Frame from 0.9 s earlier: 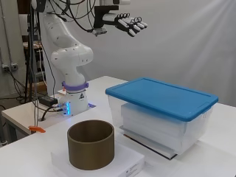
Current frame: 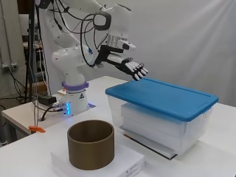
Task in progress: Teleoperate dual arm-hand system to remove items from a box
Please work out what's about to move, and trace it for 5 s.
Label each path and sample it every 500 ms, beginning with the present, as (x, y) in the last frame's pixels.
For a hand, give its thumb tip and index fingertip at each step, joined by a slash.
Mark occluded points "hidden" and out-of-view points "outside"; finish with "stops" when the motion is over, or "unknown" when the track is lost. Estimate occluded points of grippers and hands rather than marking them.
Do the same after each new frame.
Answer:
blue plastic lid: (162, 97) (162, 97) (169, 96) (183, 97) hidden hidden hidden hidden hidden hidden hidden
clear plastic storage box: (161, 117) (161, 117) (167, 115) (167, 117) stops
red snack packet: hidden hidden hidden (163, 104) (163, 104) (163, 104) (165, 105) (166, 92) (123, 113) (85, 140) (85, 140)
five-fingered robot hand: (129, 73)/(148, 72) (115, 84)/(135, 79) (120, 78)/(139, 69) (136, 63)/(157, 59) (164, 54)/(194, 43) (157, 74)/(186, 76) (156, 90)/(182, 96) (155, 87)/(176, 88) (133, 78)/(150, 73) (127, 76)/(146, 73) (142, 74)/(163, 74)

